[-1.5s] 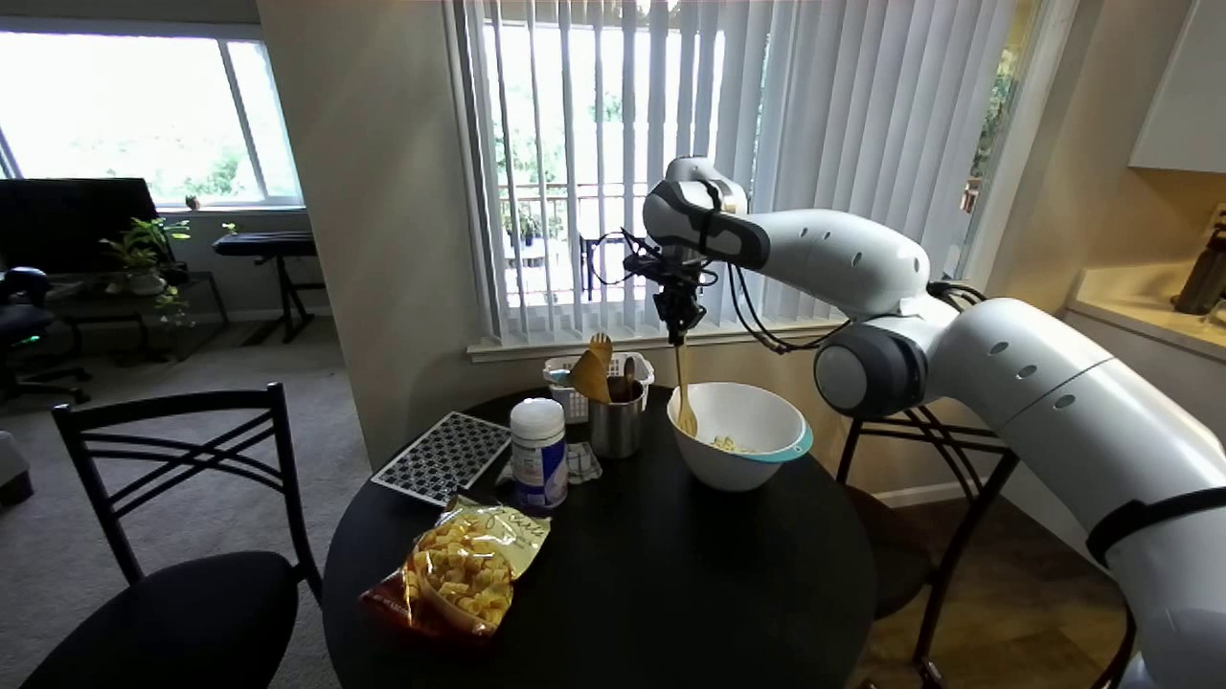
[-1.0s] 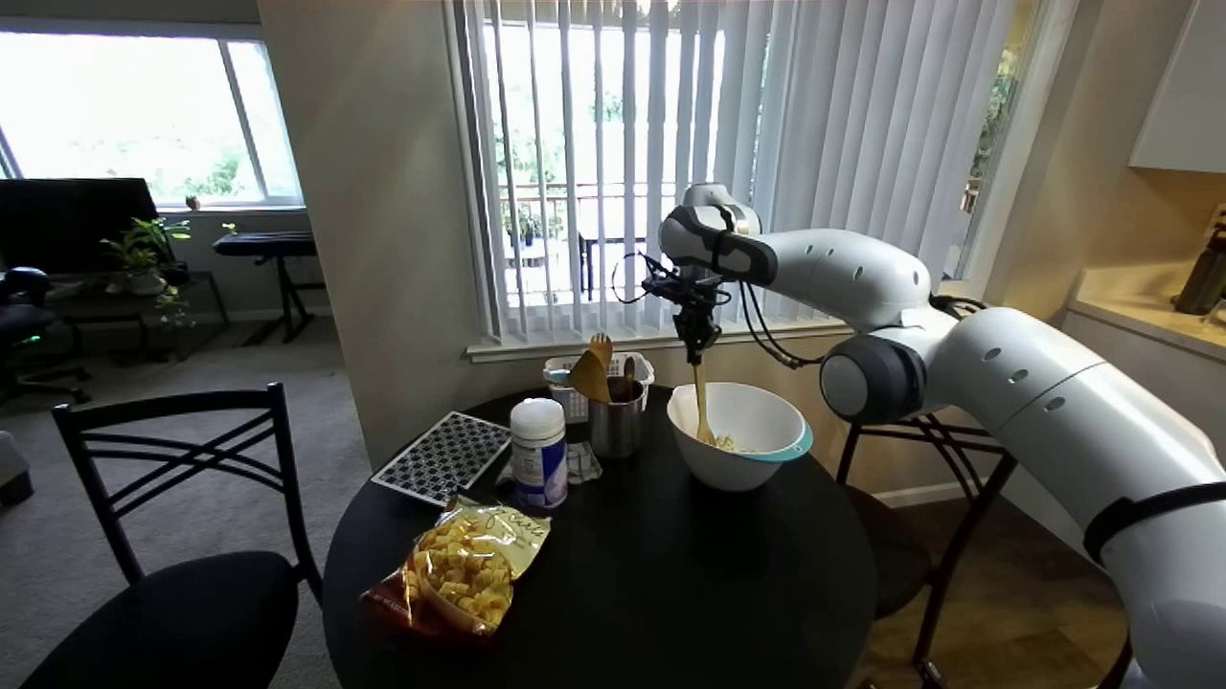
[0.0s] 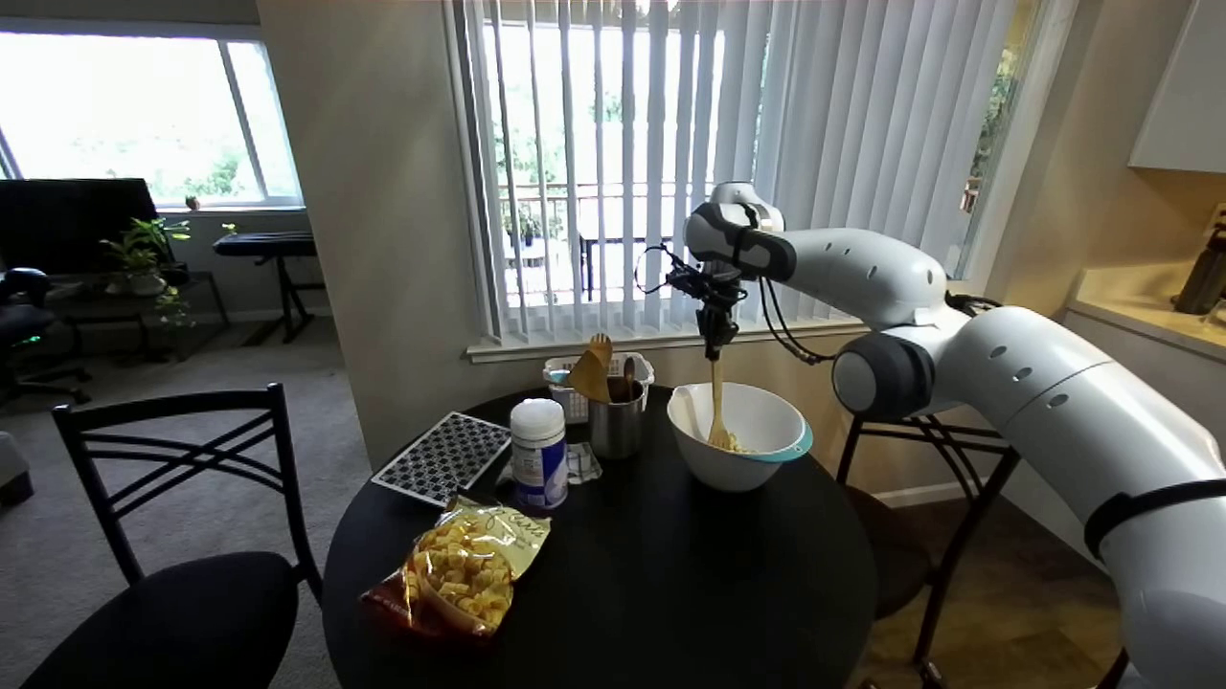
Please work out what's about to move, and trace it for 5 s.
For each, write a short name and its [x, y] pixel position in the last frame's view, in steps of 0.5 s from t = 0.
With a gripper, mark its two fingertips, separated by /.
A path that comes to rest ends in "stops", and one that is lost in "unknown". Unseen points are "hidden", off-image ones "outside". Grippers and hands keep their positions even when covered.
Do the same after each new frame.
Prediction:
wooden slotted spoon: [716, 404] [700, 407] [684, 410] [669, 413] [676, 410] [712, 412] [733, 412] [711, 408] [693, 406] [703, 408] [726, 411]
gripper: [715, 360]/[712, 358] [699, 364]/[696, 362] [667, 368]/[664, 367] [649, 378]/[645, 376] [660, 382]/[657, 380] [707, 373]/[704, 372] [729, 372]/[726, 370] [703, 364]/[701, 362] [677, 365]/[674, 363] [695, 370]/[692, 368] [718, 369]/[716, 367]

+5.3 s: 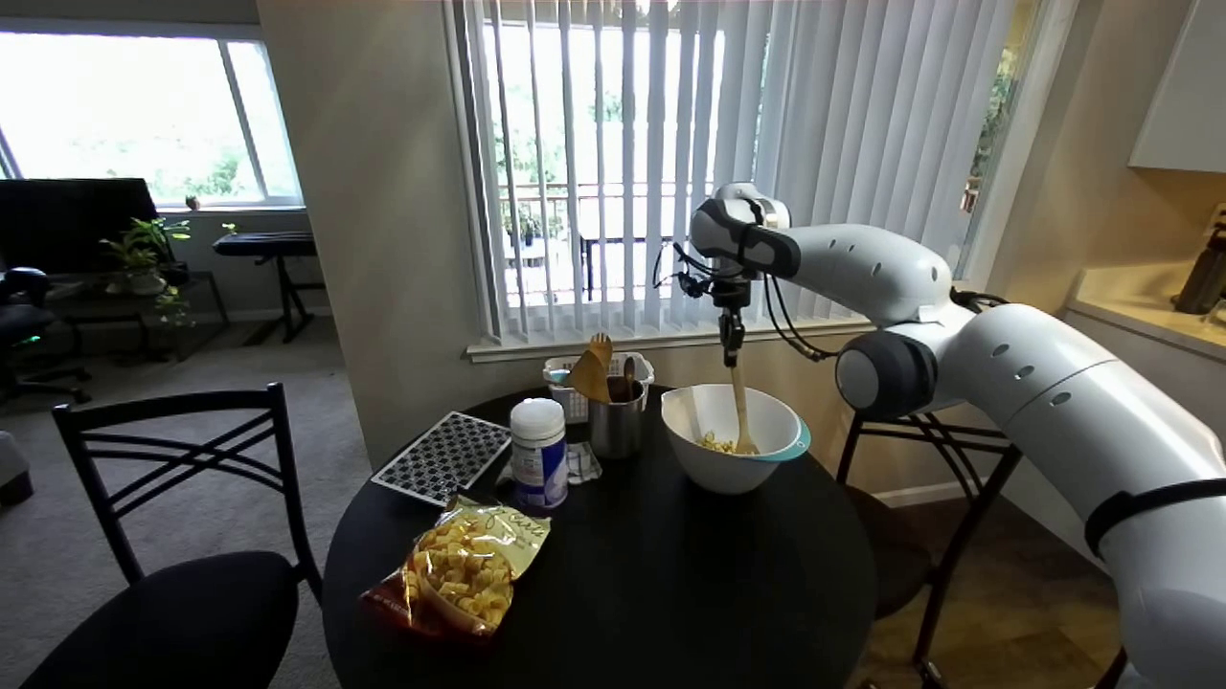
wooden slotted spoon: [739, 410] [750, 408] [732, 408] [697, 402] [686, 404] [697, 406] [708, 407] [721, 405] [723, 402] [697, 397] [695, 399]
gripper: [733, 367]/[732, 365] [744, 364]/[744, 363] [724, 361]/[723, 359] [686, 359]/[685, 357] [671, 368]/[669, 366] [678, 376]/[678, 375] [699, 364]/[698, 362] [717, 354]/[717, 352] [719, 354]/[718, 351] [690, 348]/[689, 346] [676, 349]/[677, 347]

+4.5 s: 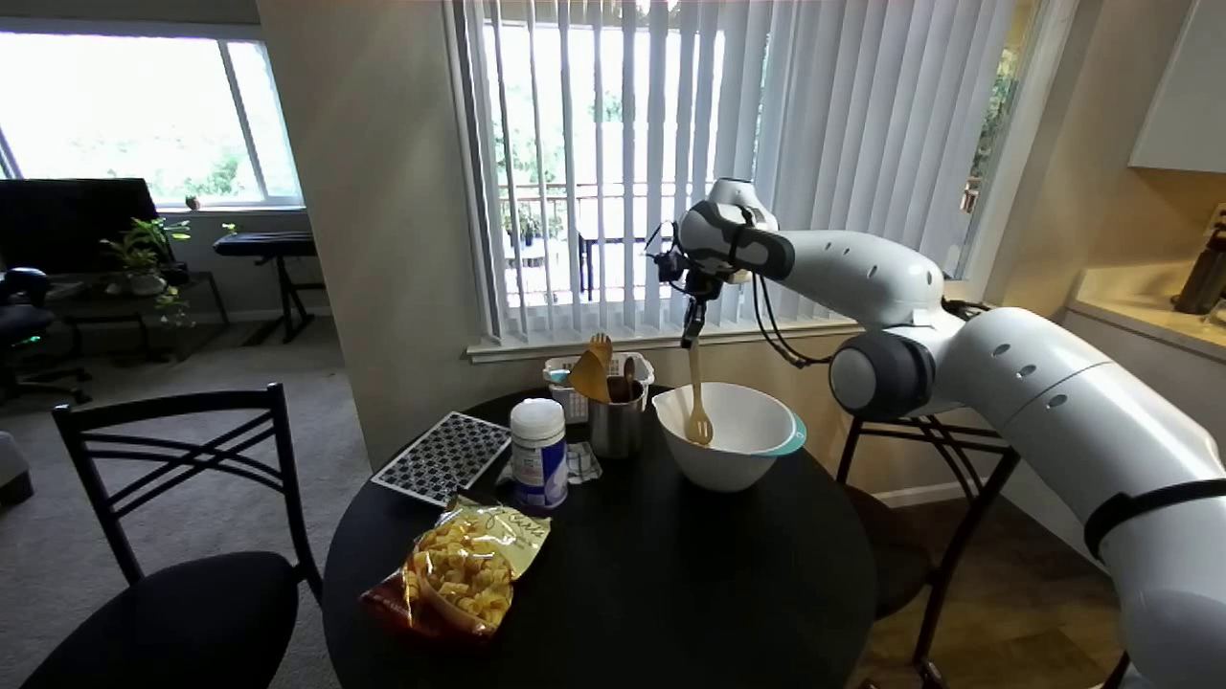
wooden slotted spoon: [695, 396] [695, 399] [694, 403] [705, 406] [724, 409] [719, 401] [709, 390] [696, 384] [690, 388] [692, 391] [705, 398]
gripper: [688, 348]/[688, 345] [676, 349]/[677, 347] [677, 355]/[678, 354] [697, 368]/[698, 367] [705, 371]/[706, 369] [698, 369]/[697, 366] [681, 352]/[680, 349] [675, 343]/[675, 340] [677, 340]/[678, 338] [679, 347]/[681, 346] [688, 357]/[690, 355]

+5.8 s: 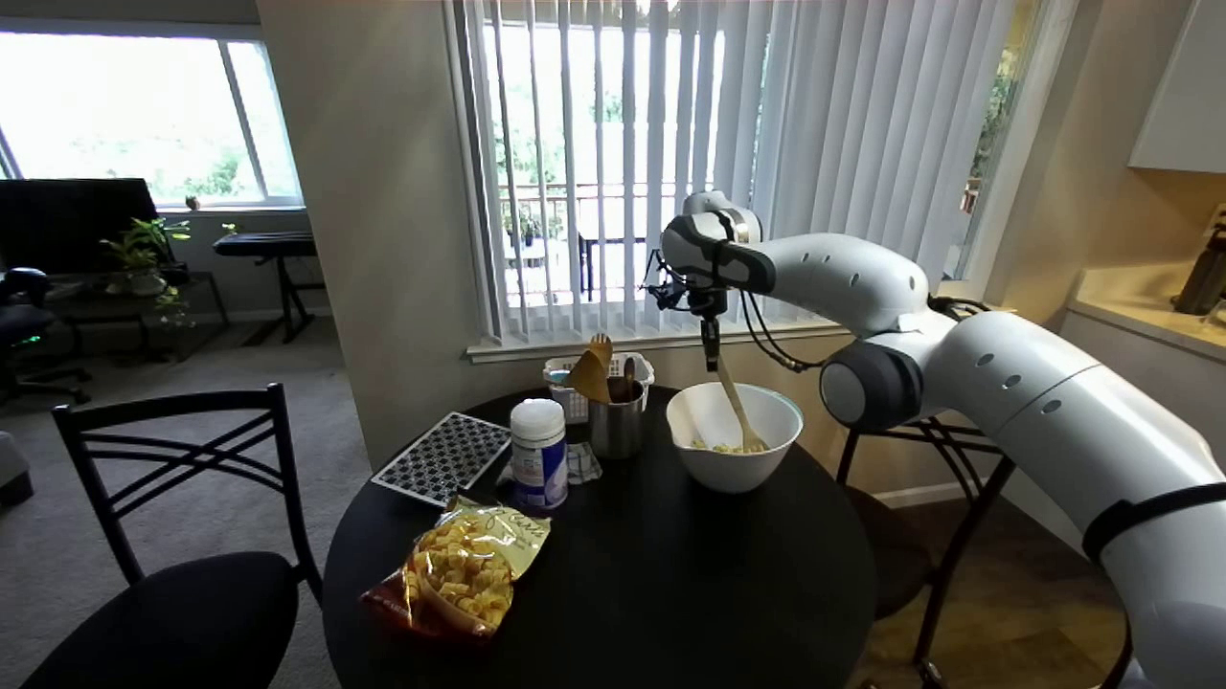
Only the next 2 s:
wooden slotted spoon: [738, 410] [726, 397] [715, 385] [700, 407] [709, 452]
gripper: [714, 370]/[714, 369] [705, 357]/[704, 355] [691, 348]/[690, 345] [682, 356]/[682, 353] [679, 364]/[675, 353]

